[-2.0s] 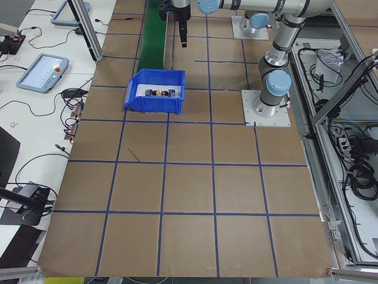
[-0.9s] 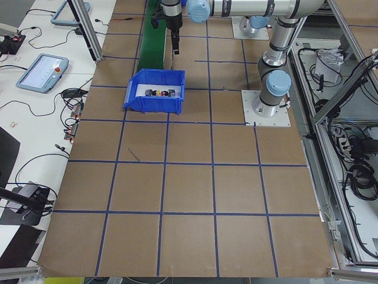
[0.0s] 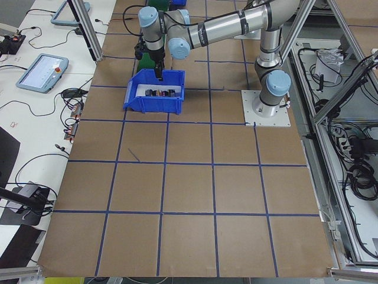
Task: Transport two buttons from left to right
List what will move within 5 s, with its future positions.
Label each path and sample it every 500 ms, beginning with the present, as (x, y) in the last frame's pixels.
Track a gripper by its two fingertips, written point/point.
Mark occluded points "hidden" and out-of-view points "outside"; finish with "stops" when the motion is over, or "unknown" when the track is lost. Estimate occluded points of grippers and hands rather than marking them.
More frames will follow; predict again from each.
robot's left gripper: (162, 82)/(163, 69) (163, 89)/(164, 77) (166, 92)/(167, 80) (168, 95)/(169, 83) (171, 96)/(172, 84) (171, 97)/(172, 85) (170, 97)/(170, 85) (170, 99)/(170, 88) (171, 99)/(171, 90) (170, 97)/(170, 91) (169, 95)/(169, 91)

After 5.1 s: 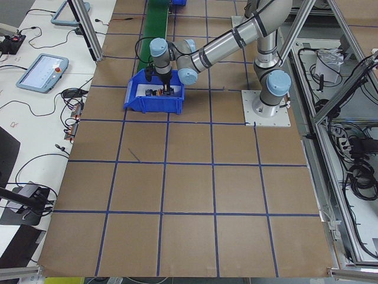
red push button: (167, 92) (162, 80) (157, 68) (154, 60) (153, 58) (152, 59) (151, 61) (151, 62) (151, 61) (152, 59) (152, 58)
robot's left gripper: (169, 94)/(169, 90) (165, 87)/(165, 83) (160, 75)/(160, 70) (157, 58)/(157, 54) (155, 59)/(156, 54) (154, 63)/(155, 59) (153, 65)/(154, 60) (153, 66)/(155, 58) (156, 57)/(157, 45) (165, 55)/(165, 43) (175, 51)/(174, 39)

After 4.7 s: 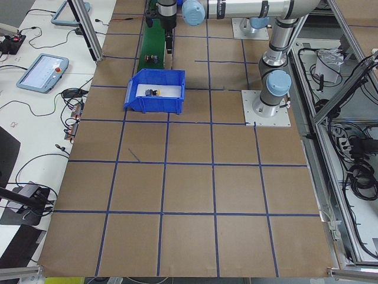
red push button: (152, 59) (152, 57) hidden hidden hidden hidden hidden hidden hidden hidden (153, 45)
yellow push button: (152, 93) (152, 93) (152, 93) (152, 93) (152, 93) (152, 93) (154, 89) (155, 84) (156, 79) (158, 65) (159, 49)
robot's left gripper: (169, 54)/(169, 42) (172, 54)/(172, 42) (149, 71)/(150, 59) (142, 85)/(143, 73) (143, 94)/(144, 83) (147, 98)/(147, 87) (149, 100)/(150, 90) (150, 96)/(150, 90) (152, 87)/(152, 81) (156, 69)/(156, 64) (156, 54)/(156, 49)

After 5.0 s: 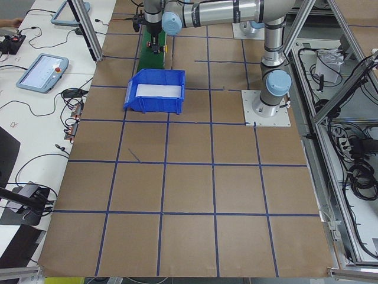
red push button: (153, 45) hidden hidden hidden hidden hidden hidden (154, 35) (155, 34) (155, 32) (156, 28)
yellow push button: (159, 49) (158, 53) (156, 58) (155, 63) (155, 63) (155, 63) (155, 63) (155, 62) (155, 61) stops
robot's left gripper: (156, 54)/(156, 49) (152, 59)/(152, 54) (151, 65)/(151, 60) (151, 68)/(151, 63) (151, 69)/(151, 64) (151, 70)/(151, 63) (150, 62)/(151, 51) (166, 52)/(165, 40) (179, 47)/(178, 35) (182, 45)/(181, 33) (183, 44)/(183, 33)
robot's right gripper: (179, 2)/outside (179, 2)/outside (179, 2)/outside (179, 3)/outside (178, 7)/outside (168, 16)/(171, 9) (159, 26)/(163, 19) (156, 30)/(160, 22) (154, 32)/(158, 25) (154, 35)/(158, 28) (156, 35)/(159, 31)

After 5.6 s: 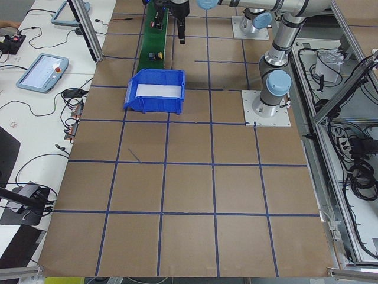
red push button: (157, 25) (161, 12) hidden hidden hidden hidden hidden hidden hidden hidden hidden
yellow push button: (155, 56) (156, 55) (156, 53) (156, 52) (156, 50) (156, 49) (156, 48) (157, 46) (157, 44) (157, 42) (157, 41)
robot's right gripper: (160, 29)/(161, 26) (165, 16)/(166, 13) outside outside outside outside outside outside outside outside outside

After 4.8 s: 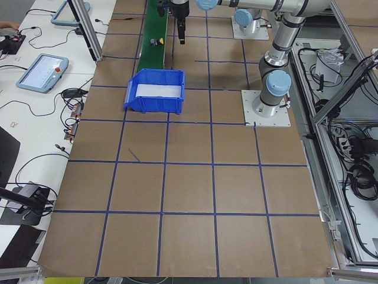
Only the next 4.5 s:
yellow push button: (157, 41) (157, 40) (157, 39) (158, 37) (158, 36) (158, 34) (158, 33) (158, 32) stops
robot's right gripper: outside outside outside (171, 7)/outside (167, 4)/outside (165, 4)/outside (161, 11)/(164, 4) (157, 20)/(161, 13) (156, 26)/(159, 18) (156, 28)/(159, 21)

